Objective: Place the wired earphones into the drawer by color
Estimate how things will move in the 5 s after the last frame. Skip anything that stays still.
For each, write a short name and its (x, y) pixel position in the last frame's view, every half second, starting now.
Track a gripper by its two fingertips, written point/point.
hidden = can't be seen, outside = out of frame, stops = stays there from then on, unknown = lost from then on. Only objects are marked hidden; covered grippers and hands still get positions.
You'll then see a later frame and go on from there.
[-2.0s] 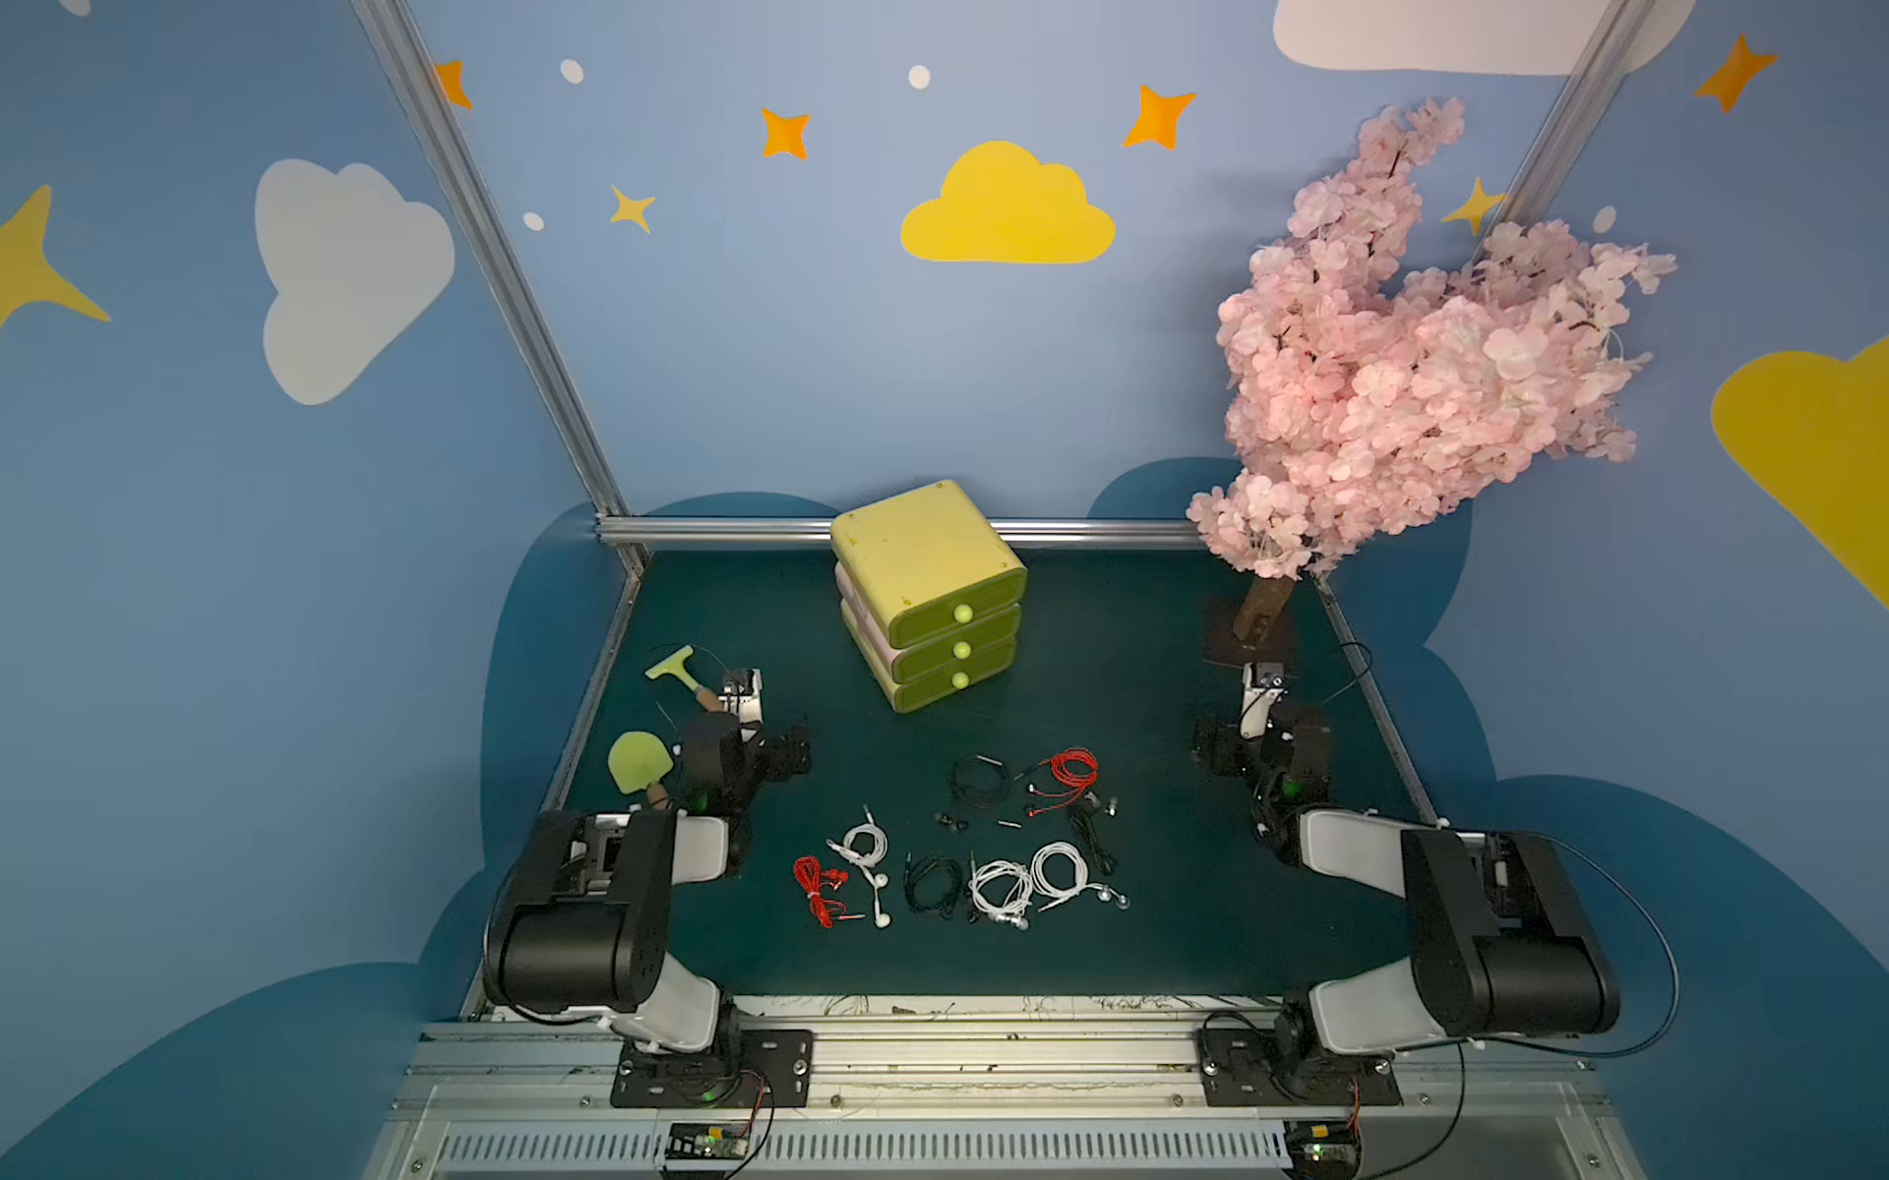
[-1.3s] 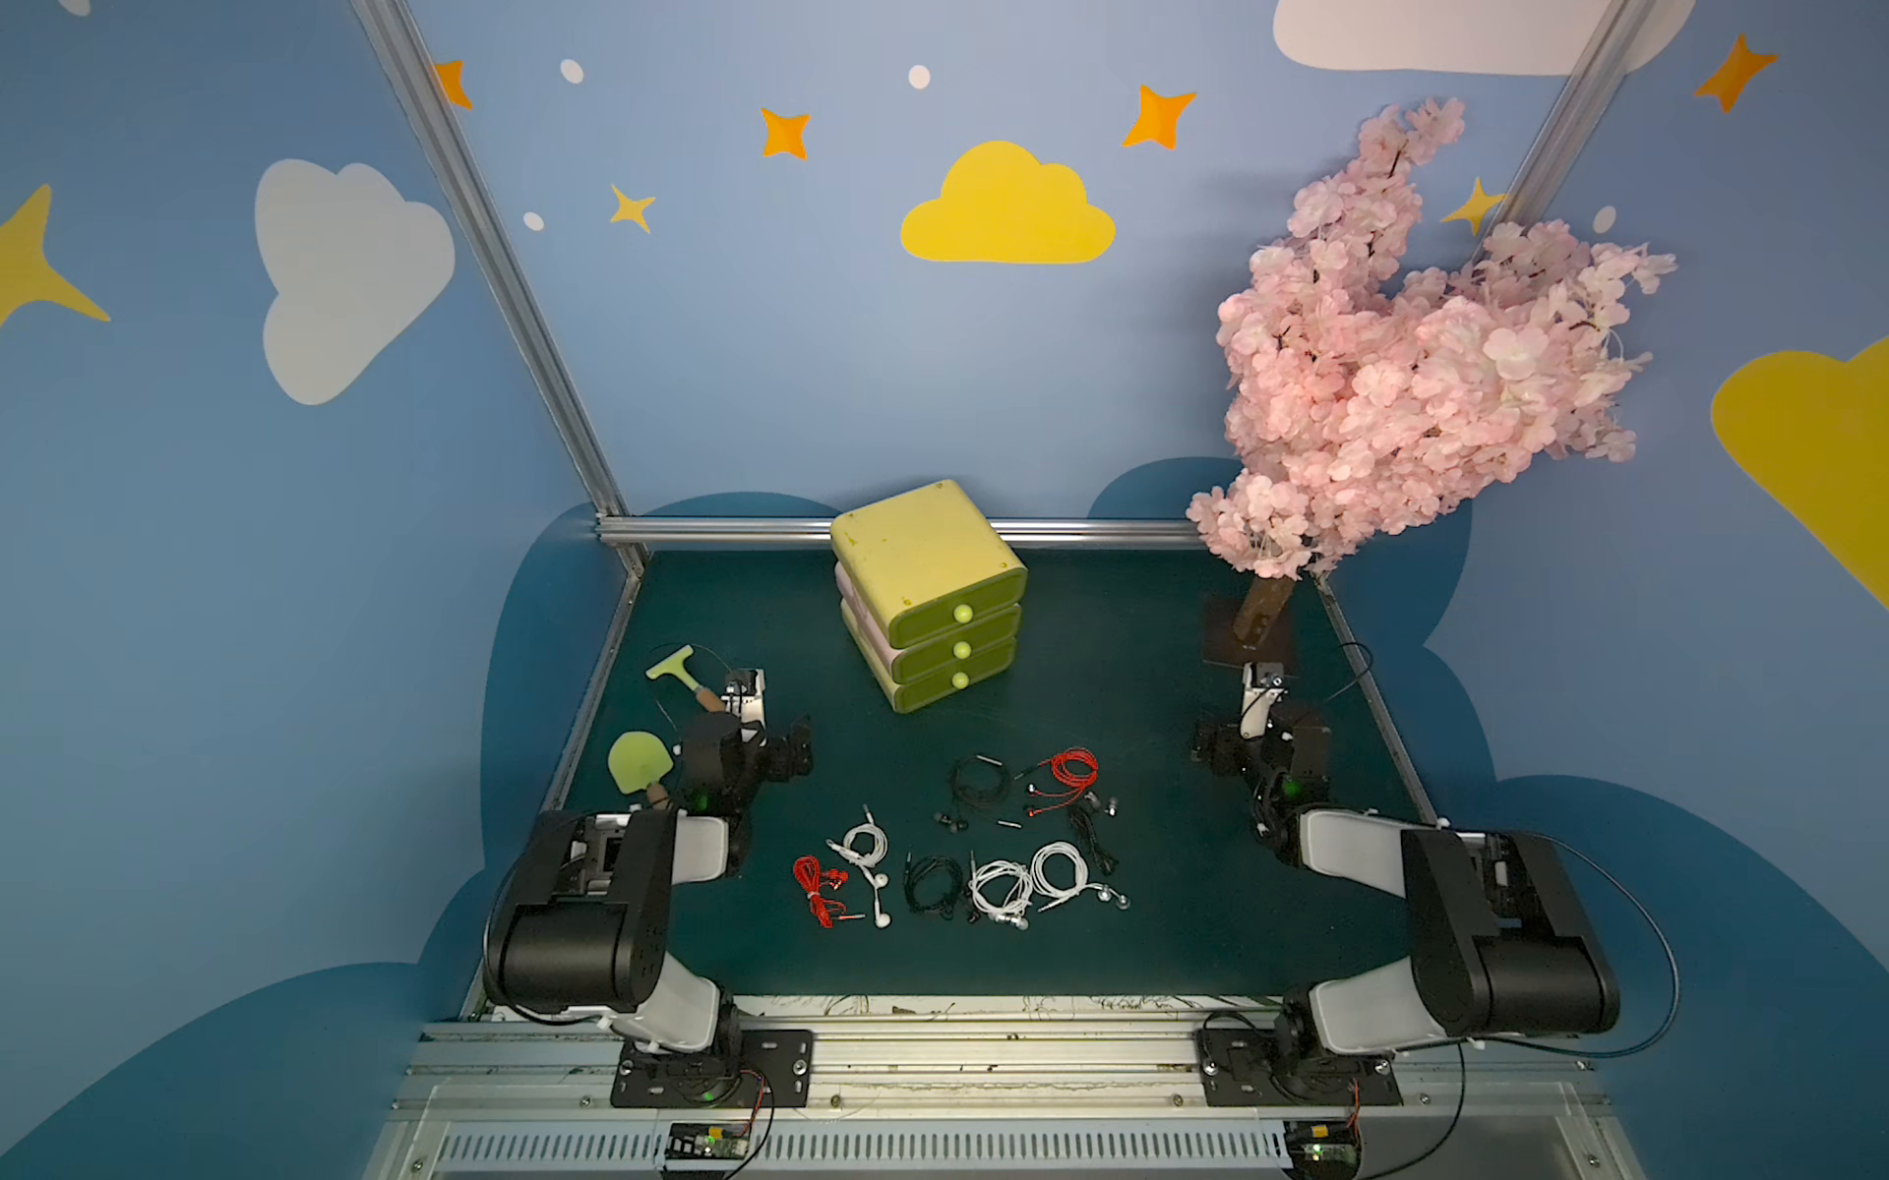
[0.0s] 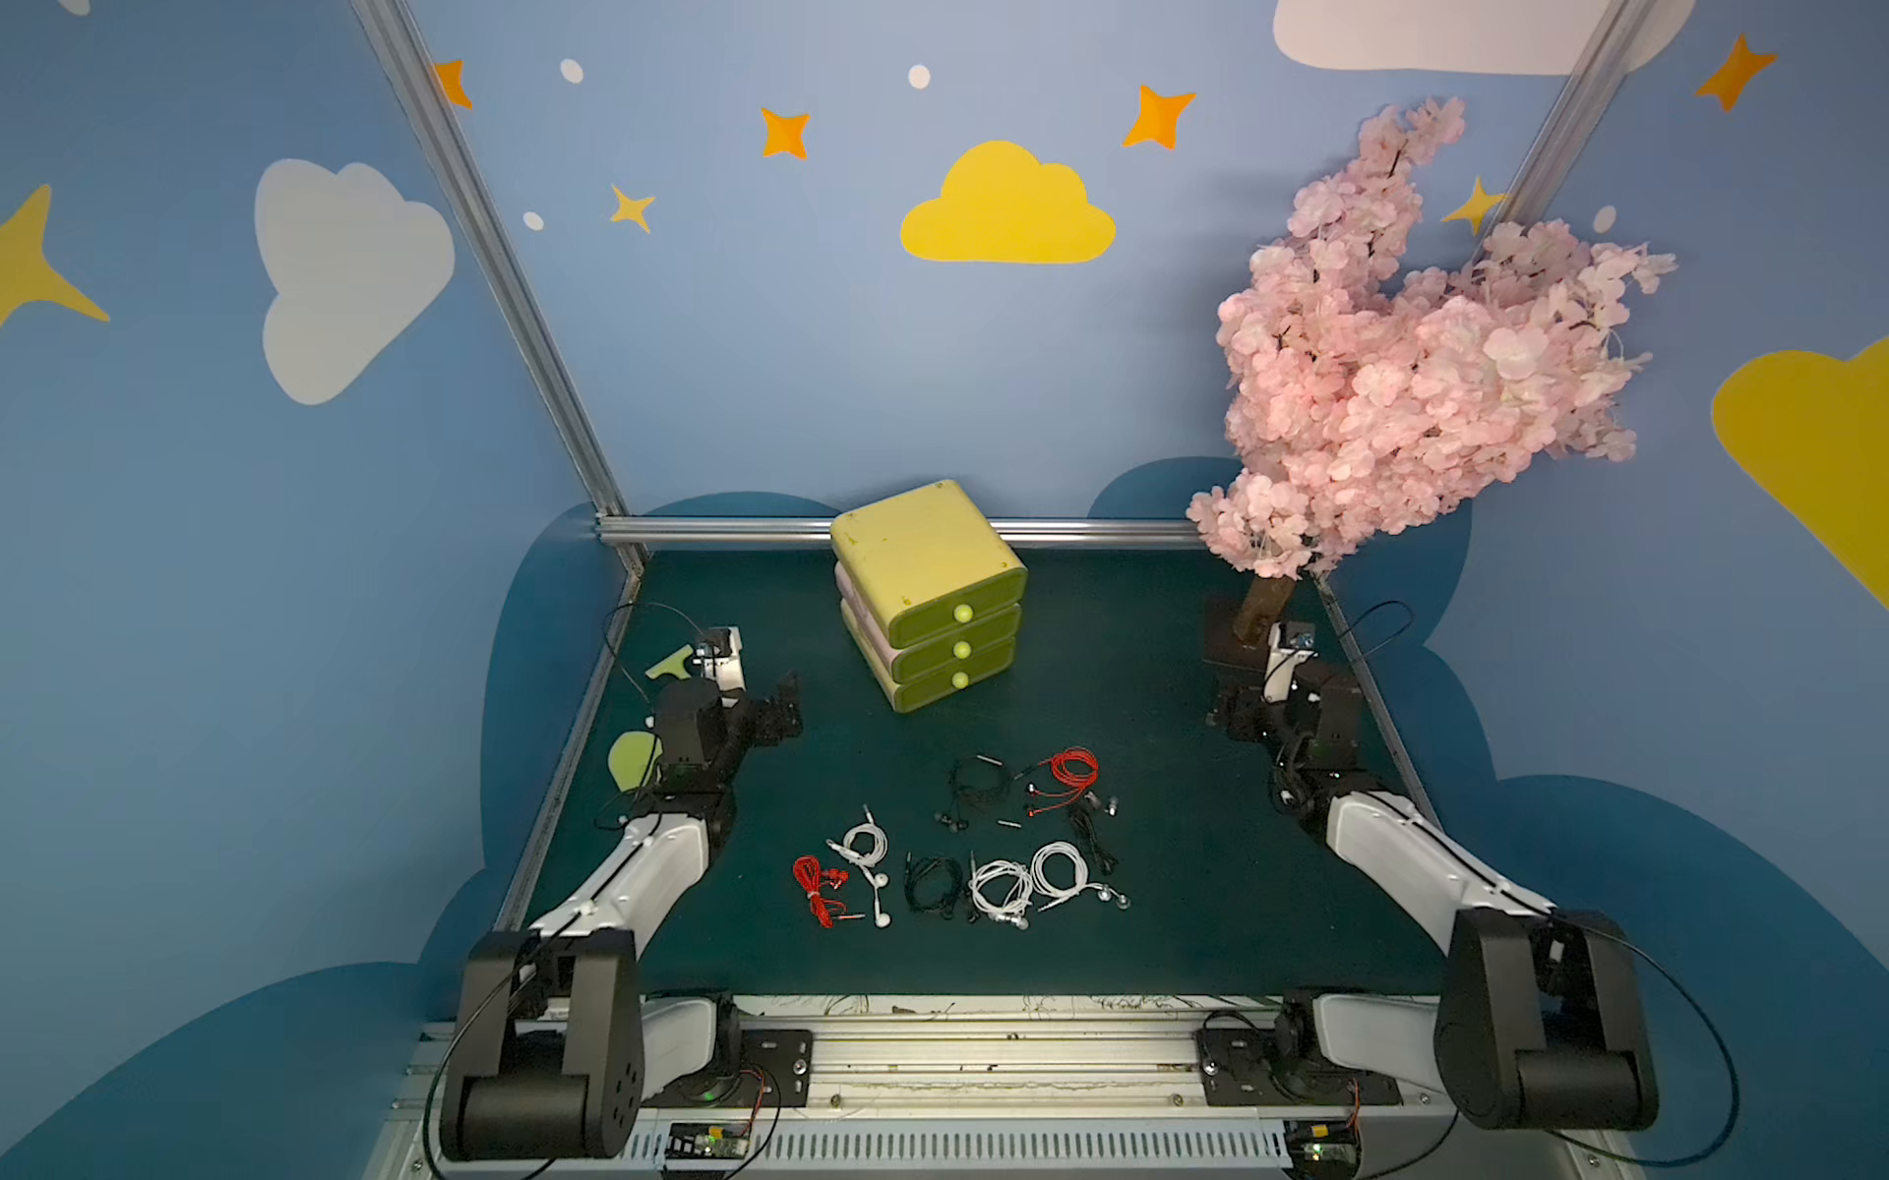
left gripper: (797, 678)/(800, 711) (822, 666)/(822, 701) (867, 678)/(867, 713) (888, 649)/(888, 681) (877, 614)/(877, 646) (874, 605)/(877, 637) (874, 605)/(877, 637) (874, 602)/(877, 635) (878, 588)/(883, 619) (887, 572)/(893, 602) (890, 572)/(895, 602)
right gripper: (1213, 687)/(1210, 720) (1152, 668)/(1151, 705) (1045, 692)/(1045, 721) (971, 649)/(974, 676) (956, 619)/(959, 643) (953, 611)/(956, 634) (953, 609)/(961, 626) (961, 614)/(967, 627) (970, 624)/(975, 635) (979, 629)/(982, 641) (987, 634)/(990, 650)

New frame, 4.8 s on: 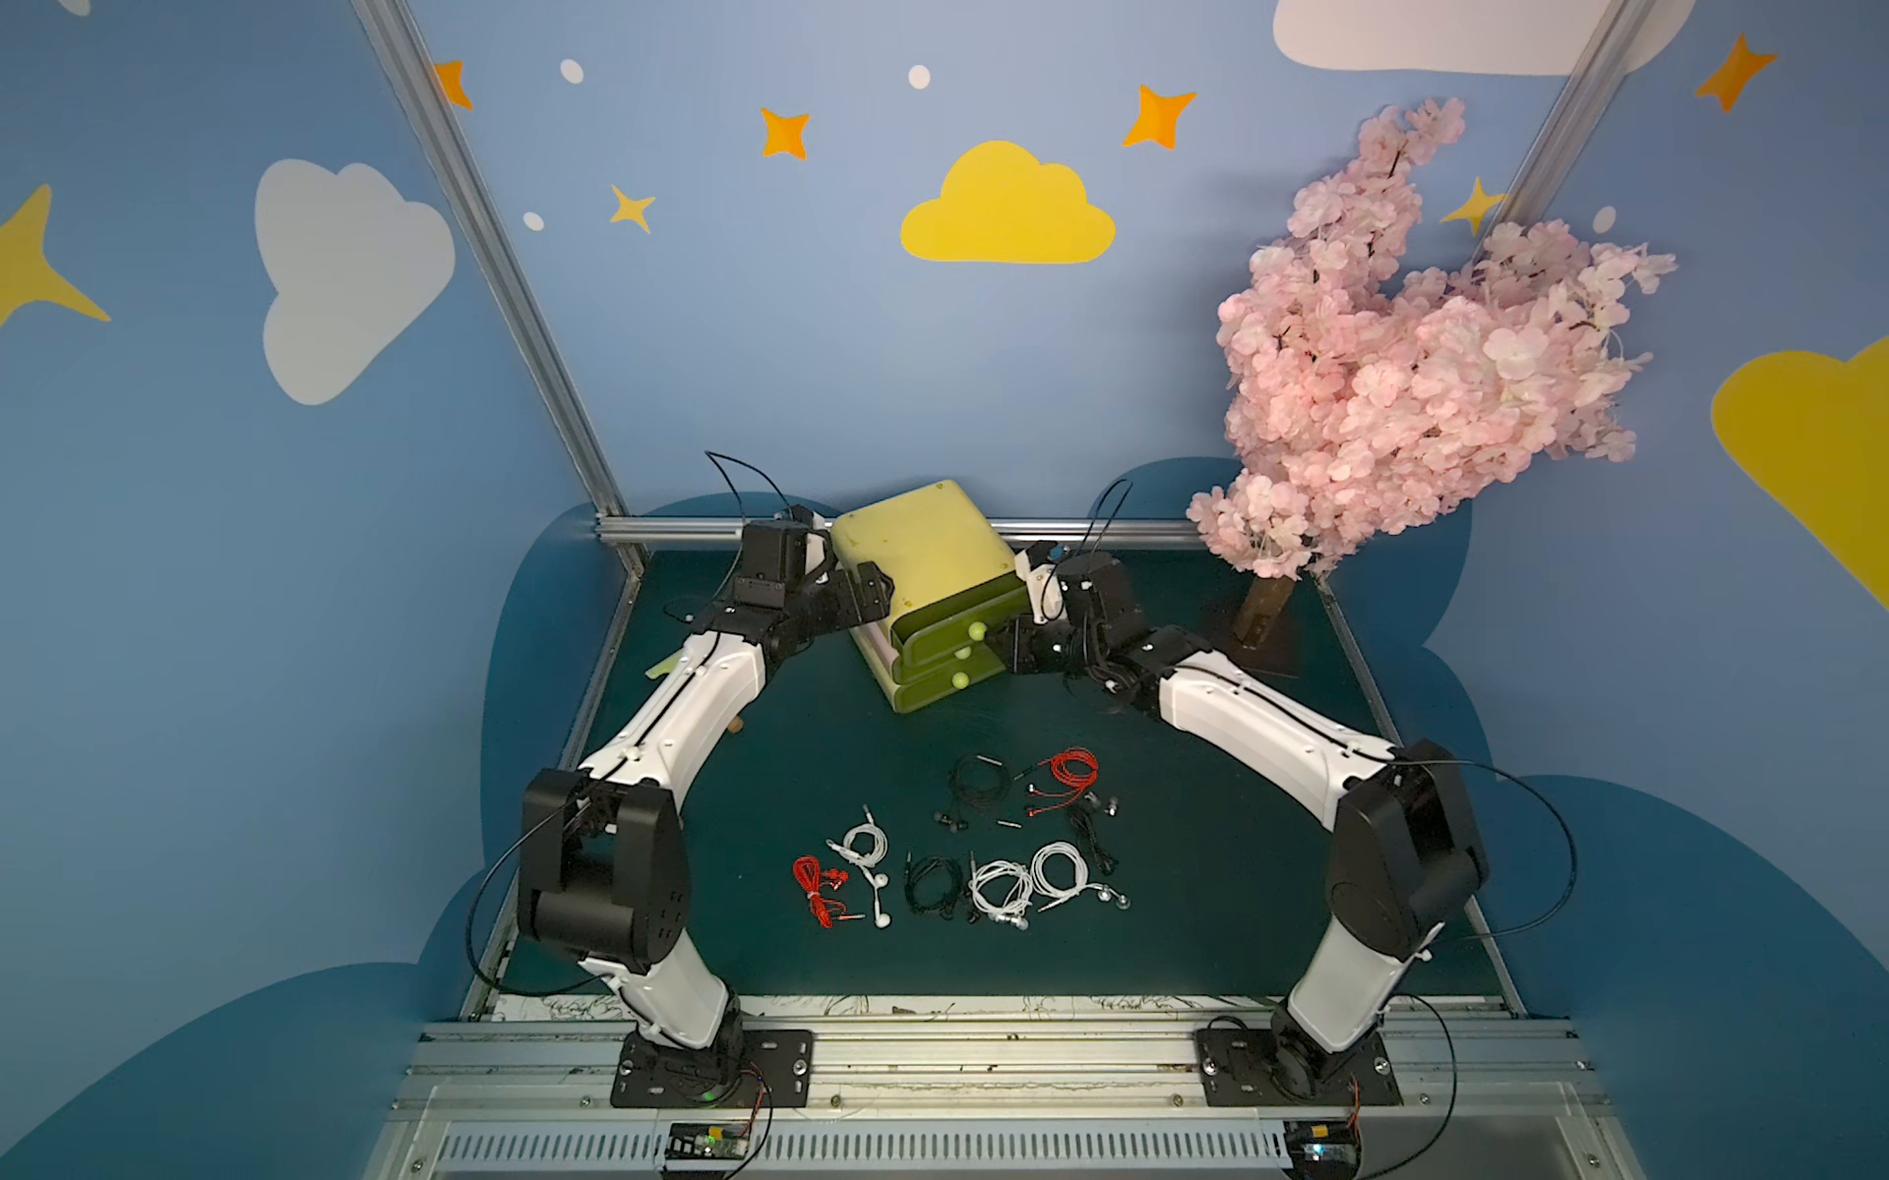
green top drawer: (944, 593) (944, 593) (948, 596) (953, 603) (959, 610) (966, 618) (972, 628) stops
left gripper: (888, 572)/(894, 602) (891, 572)/(897, 602) (891, 572)/(897, 602) (893, 573)/(897, 603) (894, 575)/(897, 604) (894, 575)/(897, 605) (894, 575)/(897, 605) (891, 575)/(894, 605) (871, 611)/(874, 643) (850, 726)/(853, 758) (846, 764)/(847, 796)
right gripper: (986, 634)/(989, 646) (989, 634)/(992, 655) (974, 628)/(980, 640) (982, 637)/(987, 649) (990, 646)/(994, 658) (998, 658)/(1001, 670) (1005, 669)/(1008, 681) (1009, 676)/(1015, 690) (1063, 711)/(1066, 735) (1101, 740)/(1101, 764) (1093, 745)/(1097, 768)

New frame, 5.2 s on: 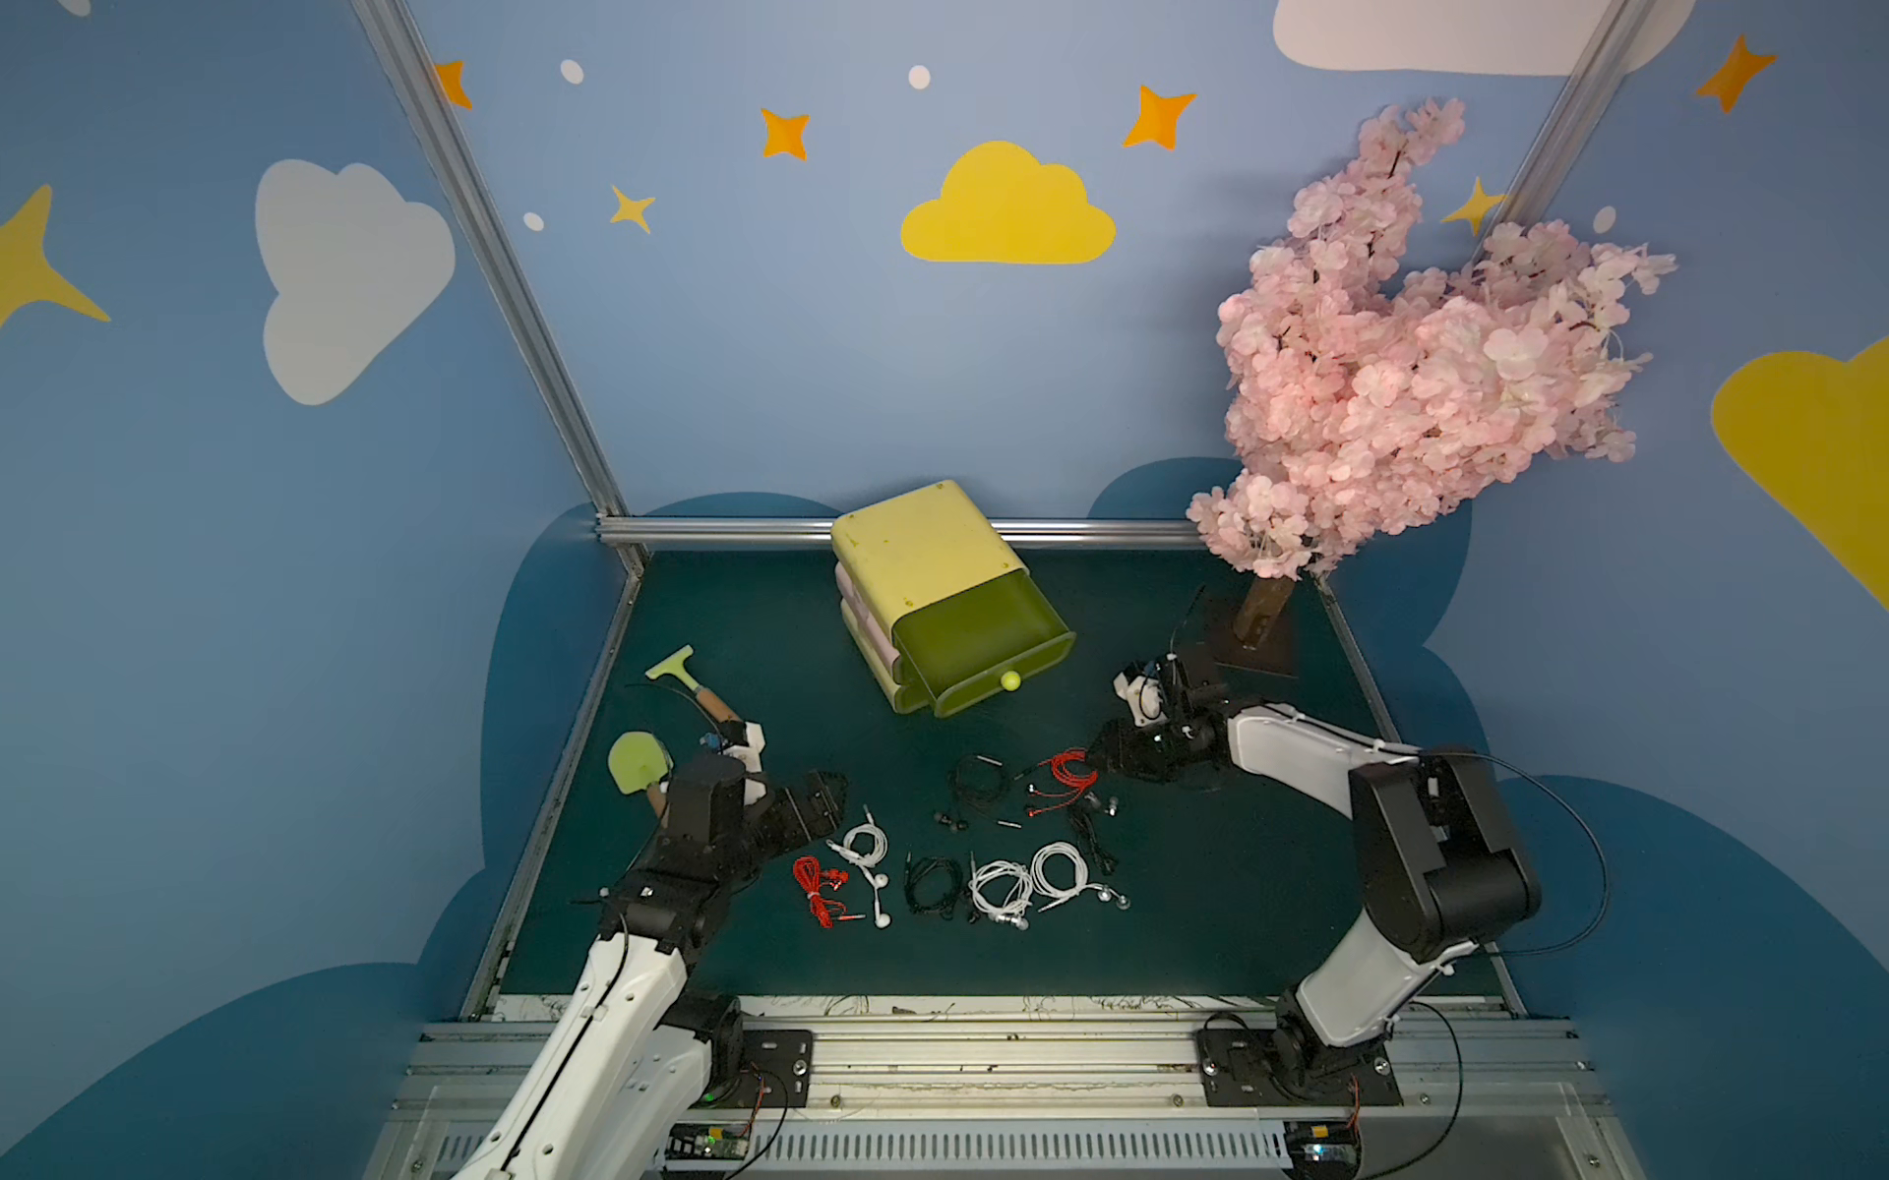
coiled red earphones: (1068, 776) (1068, 776) (1068, 776) (1076, 771) (1108, 739) (1115, 675) (1080, 609) (1019, 589) (995, 595) (1002, 616) (1018, 634)
left gripper: (844, 779)/(844, 811) (844, 779)/(844, 811) (844, 781)/(844, 814) (842, 782)/(842, 814) (836, 784)/(839, 817) (834, 785)/(837, 817) (832, 786)/(835, 818) (830, 789)/(833, 822) (824, 798)/(829, 830) (810, 812)/(822, 842) (800, 837)/(818, 860)
right gripper: (1089, 746)/(1095, 770) (1081, 752)/(1090, 773) (1085, 757)/(1092, 770) (1099, 748)/(1102, 757) (1129, 723)/(1132, 732) (1137, 660)/(1140, 669) (1100, 593)/(1103, 602) (1037, 572)/(1040, 581) (1012, 581)/(1015, 590) (1009, 596)/(1016, 615) (1013, 604)/(1022, 634)

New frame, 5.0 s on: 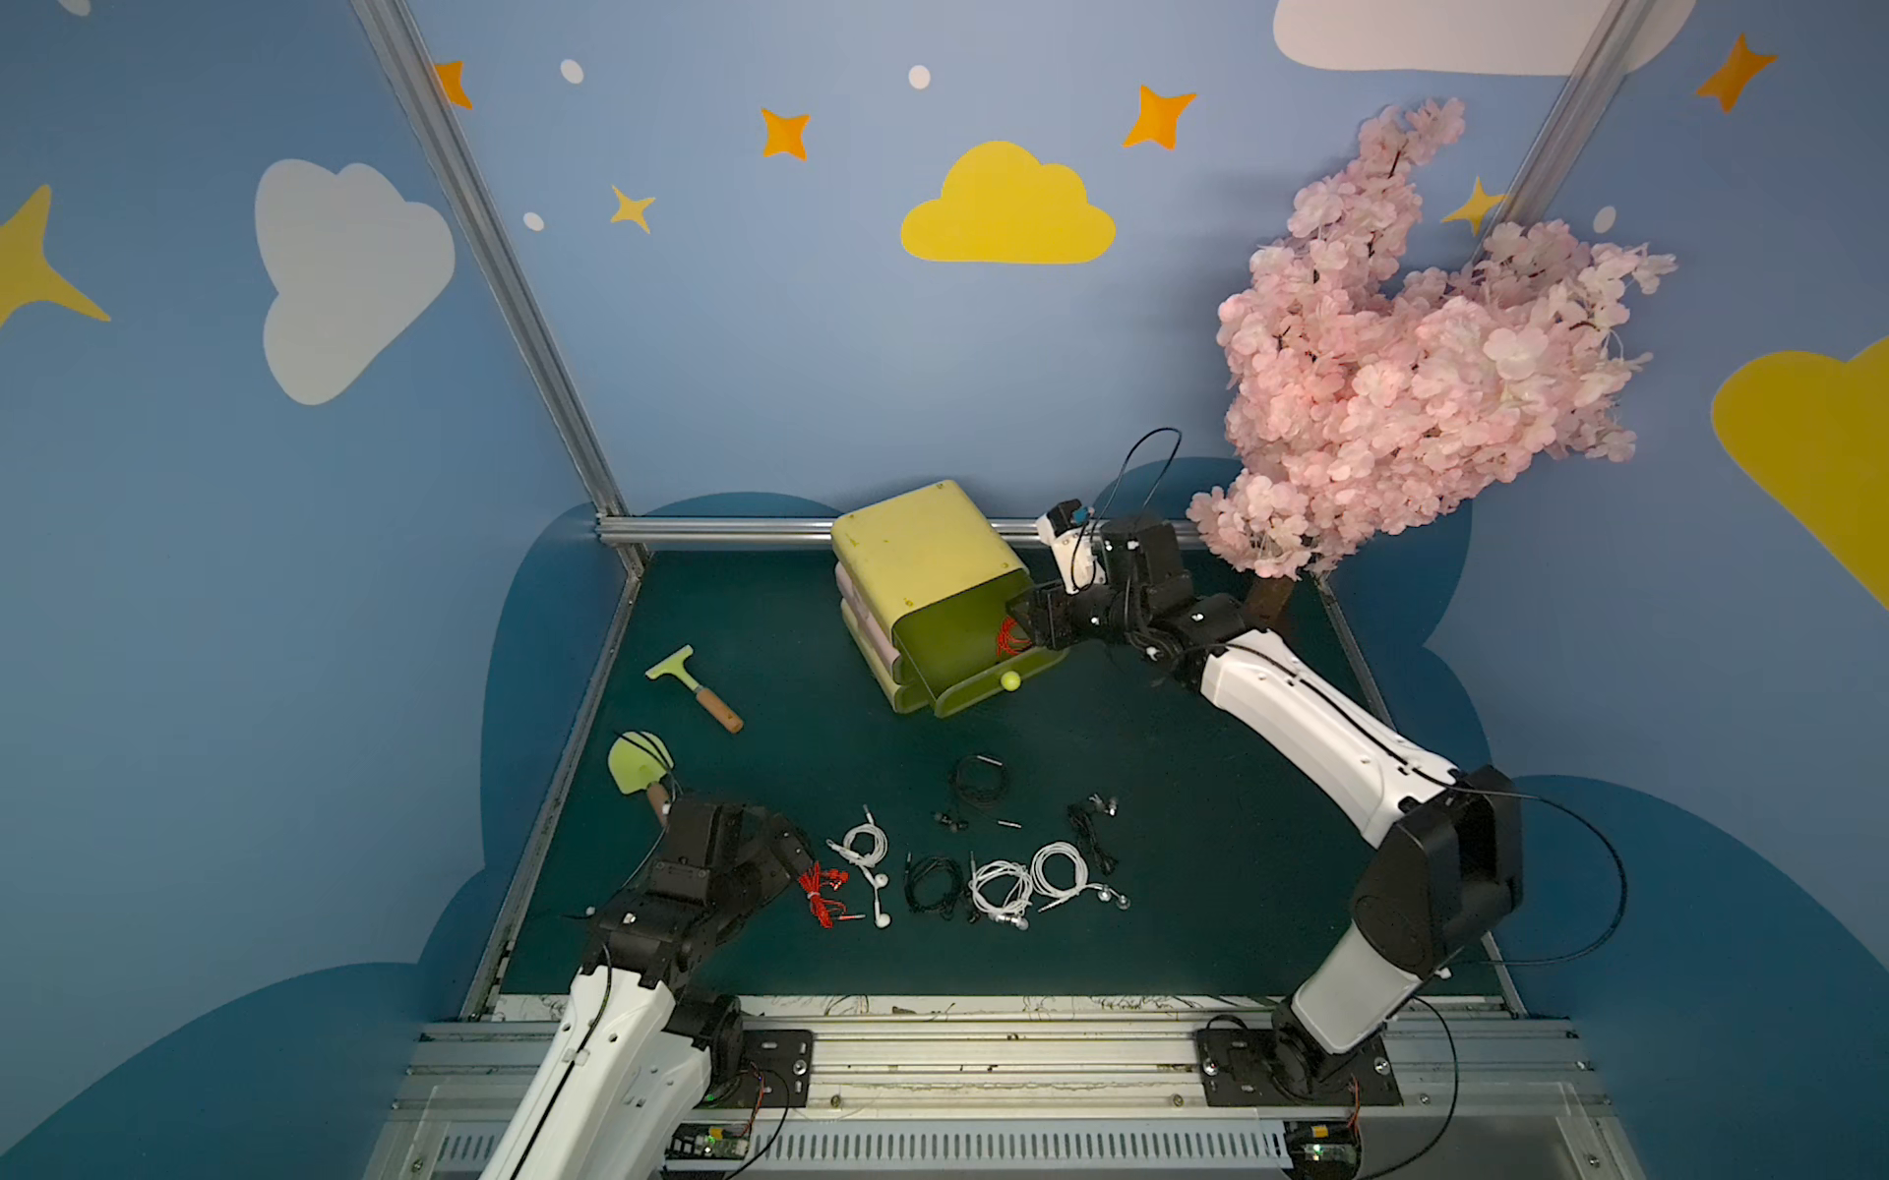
bundled red earphones: (821, 888) (821, 888) (821, 888) (821, 888) (821, 888) (821, 888) (811, 867) (826, 780) (885, 632) (966, 589) (990, 612)
left gripper: (800, 835)/(818, 858) (805, 860)/(829, 882) (806, 872)/(832, 892) (806, 879)/(830, 897) (811, 885)/(824, 894) (812, 885)/(821, 894) (805, 864)/(814, 873) (819, 777)/(826, 786) (876, 629)/(879, 641) (959, 589)/(962, 601) (984, 604)/(987, 618)
right gripper: (1009, 602)/(1018, 631) (1068, 639)/(1074, 671) (1109, 679)/(1113, 712) (1127, 690)/(1130, 723) (1130, 690)/(1133, 723) (1133, 690)/(1136, 723) (1136, 693)/(1139, 725) (1129, 697)/(1132, 729) (1116, 707)/(1119, 740) (1113, 719)/(1116, 751) (1110, 723)/(1113, 752)

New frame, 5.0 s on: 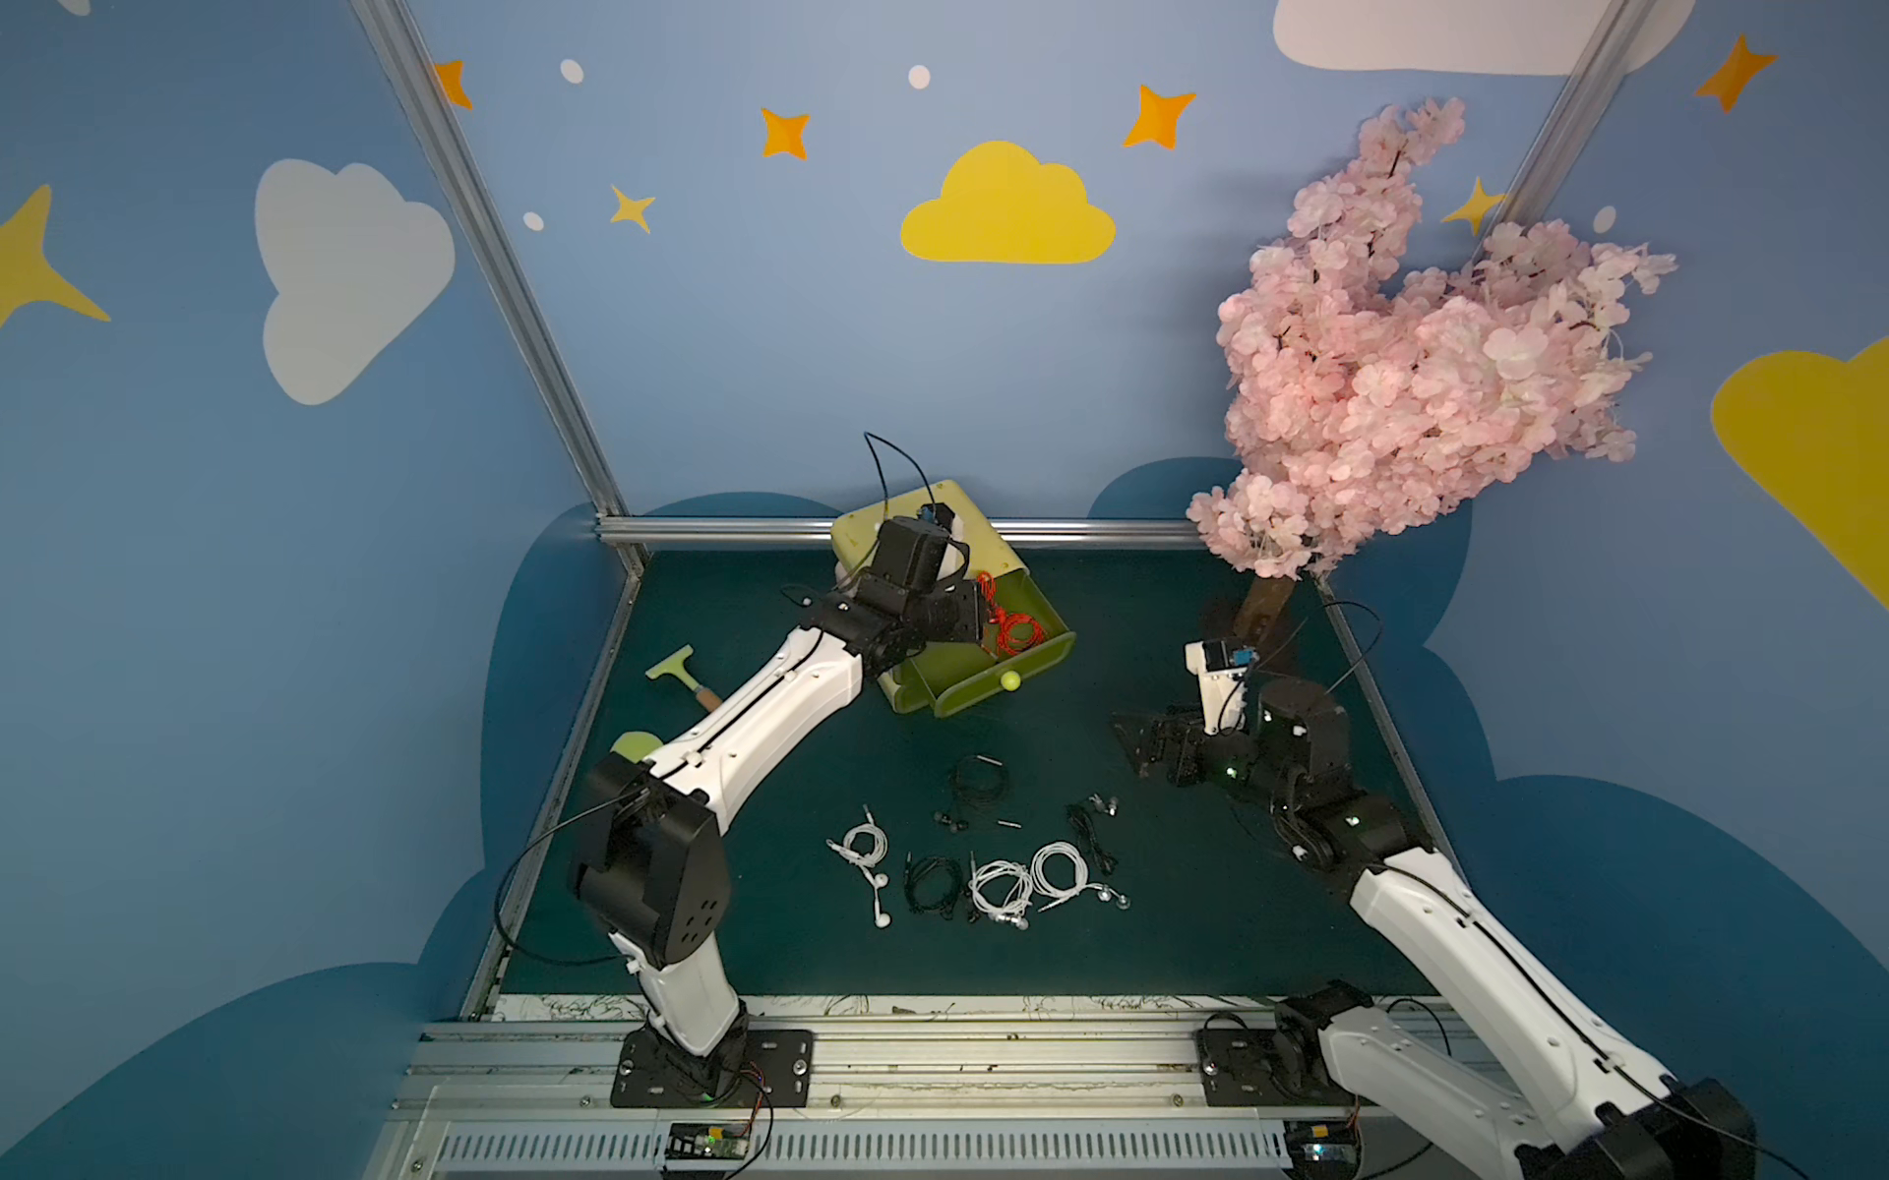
green top drawer: (977, 634) (977, 634) (977, 634) (977, 634) (974, 630) (961, 614) (945, 593) (935, 581) stops
coiled red earphones: (1018, 634) (1018, 634) (1018, 634) (1018, 634) (1015, 630) (1002, 614) (989, 599) hidden hidden hidden hidden
bundled red earphones: (992, 614) (975, 638) (971, 643) (971, 643) (969, 639) (958, 624) (944, 611) hidden hidden hidden hidden
left gripper: (986, 605)/(989, 619) (996, 578)/(996, 610) (980, 566)/(980, 594) (962, 562)/(962, 581) (960, 566)/(960, 581) (962, 566)/(962, 581) (962, 566)/(962, 580) (960, 561)/(960, 576) (948, 561)/(947, 579) (919, 587)/(916, 612) (910, 611)/(907, 637)
right gripper: (1110, 723)/(1113, 752) (1046, 708)/(1049, 728) (1011, 692)/(1014, 707) (985, 675)/(988, 687) (970, 659)/(972, 671) (962, 643)/(965, 655) (951, 631)/(954, 643) (938, 614)/(941, 626) (943, 618)/(946, 631) (961, 640)/(965, 657) (961, 646)/(968, 666)

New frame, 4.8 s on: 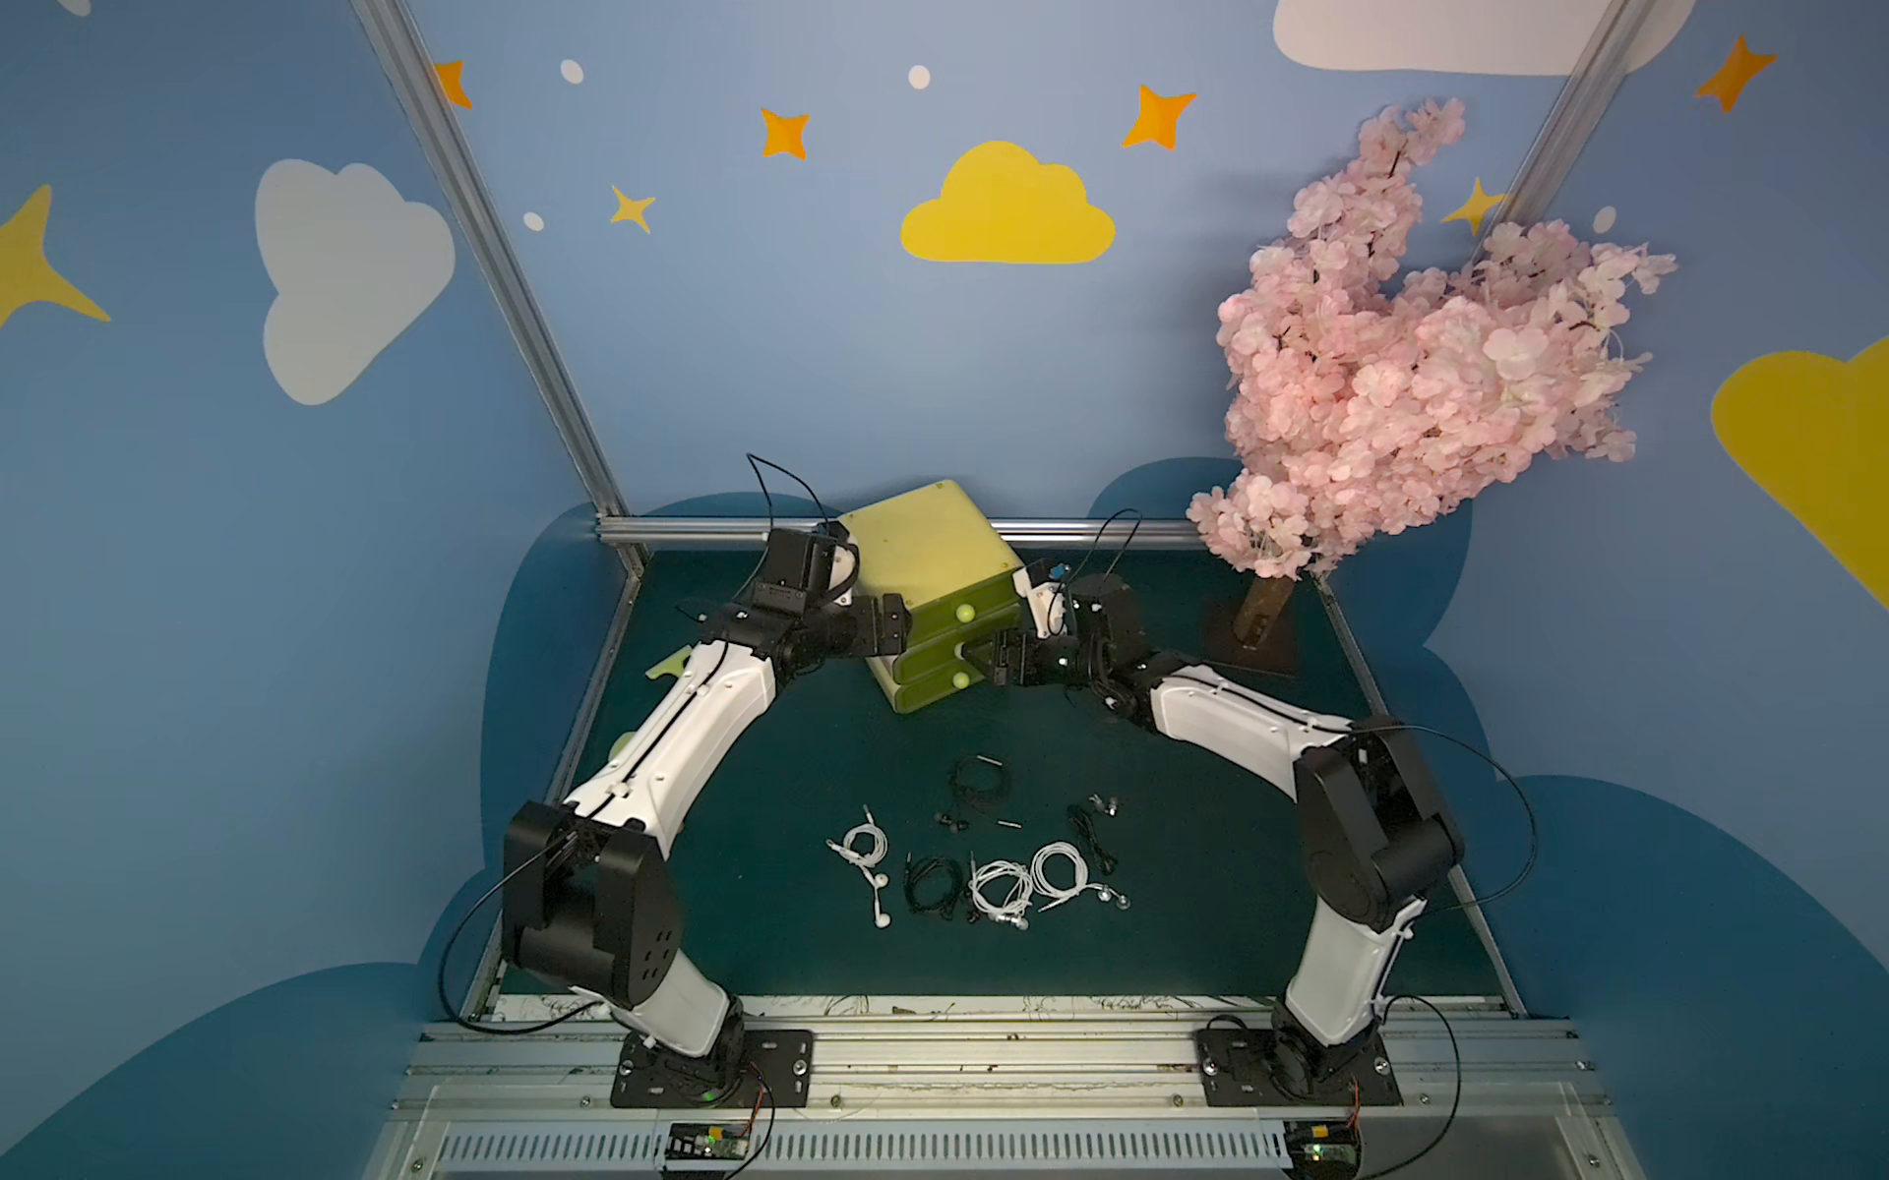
green middle drawer: (933, 614) (933, 614) (935, 612) (936, 611) (936, 611) (941, 618) (957, 637) (970, 652) stops
left gripper: (909, 611)/(906, 637) (911, 611)/(908, 637) (912, 611)/(909, 637) (912, 611)/(909, 637) (914, 611)/(911, 637) (917, 611)/(914, 637) (918, 611)/(915, 637) (918, 611)/(915, 637) (918, 611)/(915, 637) (918, 604)/(915, 632) (909, 646)/(907, 675)
right gripper: (962, 646)/(968, 667) (960, 646)/(968, 665) (959, 642)/(968, 660) (959, 638)/(968, 654) (961, 639)/(968, 652) (969, 649)/(973, 659) (985, 669)/(988, 678) (997, 685)/(1001, 695) (1006, 695)/(1012, 707) (1035, 700)/(1040, 725) (1057, 740)/(1060, 766)

